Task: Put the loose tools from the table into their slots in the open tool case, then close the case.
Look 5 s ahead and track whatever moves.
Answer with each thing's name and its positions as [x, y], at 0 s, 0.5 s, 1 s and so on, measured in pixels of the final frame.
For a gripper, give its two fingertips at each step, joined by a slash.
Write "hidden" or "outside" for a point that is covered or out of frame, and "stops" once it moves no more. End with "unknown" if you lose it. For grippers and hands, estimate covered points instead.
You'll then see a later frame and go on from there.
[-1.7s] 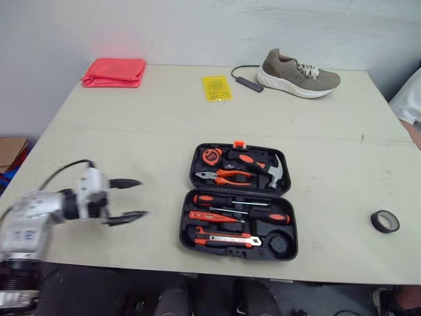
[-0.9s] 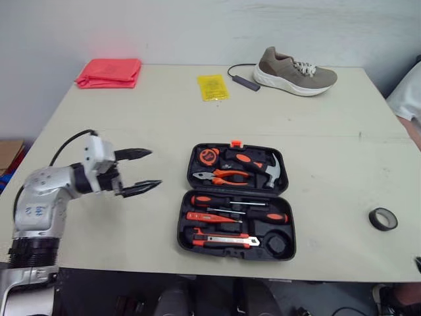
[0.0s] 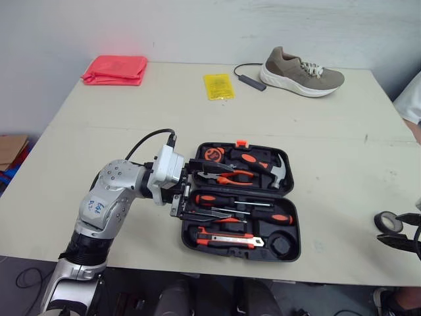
black tape roll: [385, 221] [384, 217] [382, 213] [325, 231] [288, 241] [284, 241] [284, 242] [282, 242] [280, 241] [282, 243] [282, 239]
left gripper: [234, 170]/[232, 216] [238, 175]/[232, 222] [242, 180]/[232, 228] [238, 182]/[228, 229] [236, 183]/[225, 229] [234, 183]/[224, 229] [229, 182]/[222, 227] [222, 180]/[216, 223] [216, 178]/[211, 219] [190, 187]/[190, 196] [189, 185]/[189, 188]
right gripper: [395, 218]/[376, 237] [388, 217]/[375, 230] [380, 216]/[374, 223] [325, 234]/[319, 243] [289, 244]/[284, 254] [283, 243]/[281, 256] [279, 241]/[281, 257] [276, 241]/[277, 251] [273, 242]/[272, 246] [302, 207]/[301, 210] [296, 196]/[295, 199]

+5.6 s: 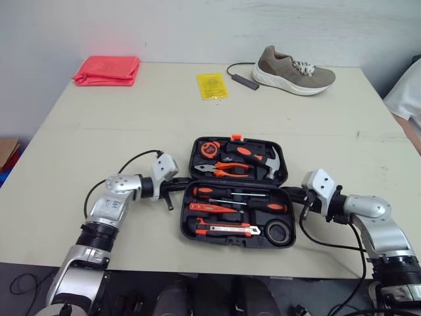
left gripper: [195, 180]/[195, 182] [171, 140]/[185, 149] [189, 155]/[193, 160] [198, 162]/[198, 165] [199, 161]/[199, 164] [184, 159]/[188, 166] [159, 159]/[169, 170] [134, 158]/[150, 175] [190, 144]/[191, 145] [200, 157]/[201, 160] [199, 180]/[199, 182]
right gripper: [278, 189]/[278, 192] [317, 174]/[300, 183] [289, 173]/[284, 177] [279, 171]/[278, 174] [280, 169]/[280, 173] [294, 176]/[290, 182] [316, 187]/[305, 197] [337, 197]/[321, 212] [311, 242]/[310, 244] [290, 236]/[288, 239] [283, 206]/[282, 209]

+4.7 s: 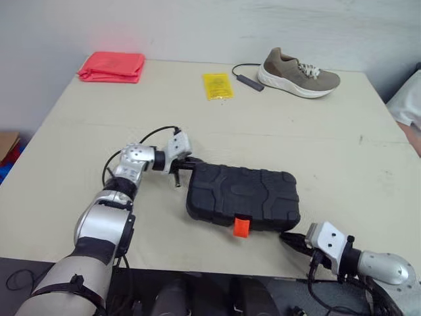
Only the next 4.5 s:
black tool case with orange latch: [243, 198] [242, 192] [248, 192] [248, 192] [248, 192] [248, 192] [248, 192] [244, 190] [241, 189] [239, 188]
left gripper: [205, 163]/[205, 165] [196, 191]/[196, 194] [195, 159]/[196, 161] [225, 168]/[225, 171] [254, 177]/[255, 180] [262, 180]/[262, 183] [263, 182]/[264, 185] [259, 182]/[260, 185] [230, 168]/[232, 178] [193, 151]/[198, 170]
right gripper: [281, 234]/[280, 237] [284, 188]/[283, 190] [307, 197]/[305, 199] [290, 197]/[288, 199] [272, 196]/[271, 199] [280, 208]/[279, 211] [275, 213]/[274, 216] [273, 210]/[271, 212] [302, 196]/[294, 207] [342, 181]/[326, 203]

